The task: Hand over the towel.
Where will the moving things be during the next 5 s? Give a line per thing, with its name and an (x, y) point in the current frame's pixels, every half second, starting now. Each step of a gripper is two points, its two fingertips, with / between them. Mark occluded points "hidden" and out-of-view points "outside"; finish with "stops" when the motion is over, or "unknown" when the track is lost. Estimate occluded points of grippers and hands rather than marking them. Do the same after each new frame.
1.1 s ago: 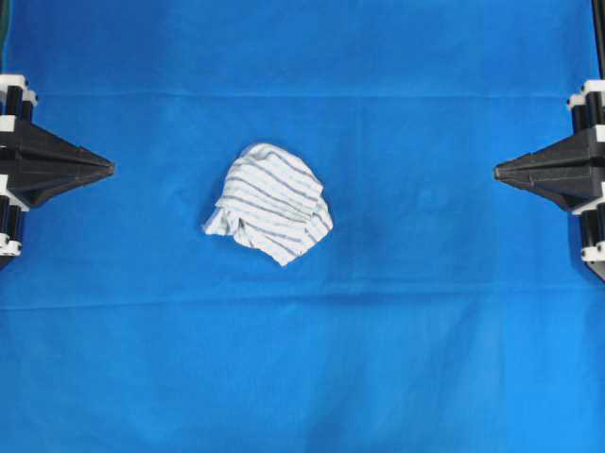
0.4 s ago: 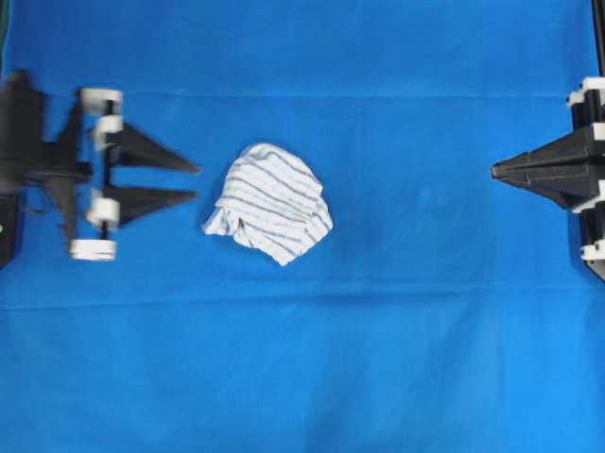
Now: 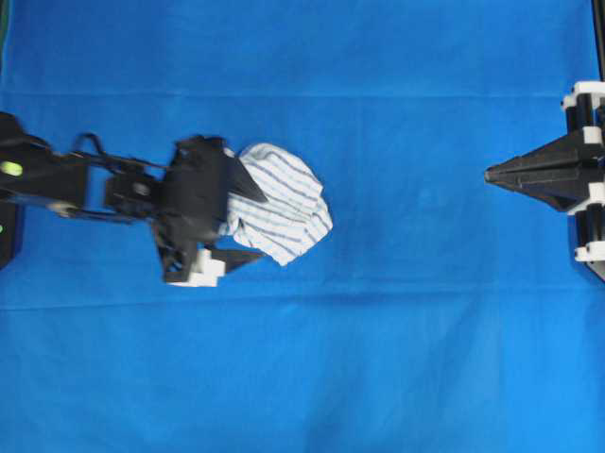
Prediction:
white towel with blue stripes: (271, 204) (272, 204) (275, 202) (287, 220) (292, 218) (292, 217) (283, 219) (263, 223) (265, 225) (267, 224) (279, 234)
robot's left gripper: (286, 198)/(280, 265) (302, 218)/(298, 276) (301, 238)/(300, 248) (327, 219)/(326, 232) (300, 208)/(298, 223) (301, 209)/(299, 224) (301, 209)/(299, 224) (301, 209)/(299, 224) (305, 210)/(303, 225) (294, 163)/(282, 260) (210, 145)/(196, 243)
robot's right gripper: (511, 183)/(509, 162) (499, 188)/(498, 167) (497, 189)/(495, 168) (498, 188)/(496, 167) (498, 187)/(496, 166) (452, 189)/(450, 161) (316, 239)/(311, 158) (277, 235)/(274, 166) (280, 219)/(278, 193) (287, 217)/(286, 190) (294, 221)/(293, 196)

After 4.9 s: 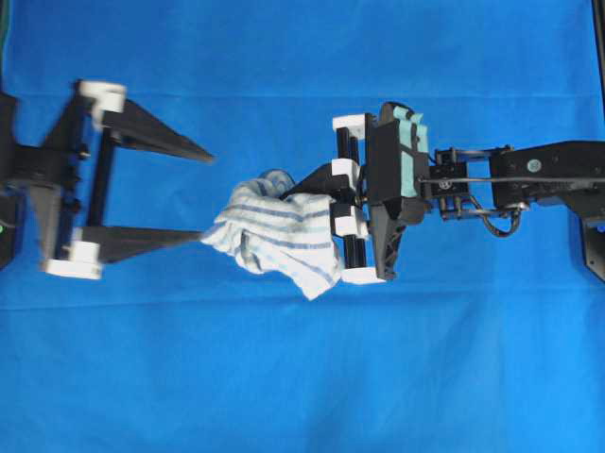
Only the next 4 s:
white towel with blue stripes: (276, 231) (295, 244) (298, 247) (298, 247) (290, 253) stops
robot's left gripper: (226, 149)/(212, 246) (204, 146)/(189, 243) (207, 148)/(192, 244) (209, 150)/(195, 245) (211, 151)/(197, 246) (211, 151)/(198, 246) (211, 152)/(197, 246) (149, 141)/(131, 238) (83, 155)/(65, 241)
robot's right gripper: (293, 221)/(292, 195) (315, 231)/(315, 209) (322, 239)/(322, 220) (320, 239)/(320, 219) (318, 246)/(321, 187) (368, 207)/(368, 130) (416, 195)/(413, 110) (476, 193)/(473, 108) (547, 214)/(542, 138)

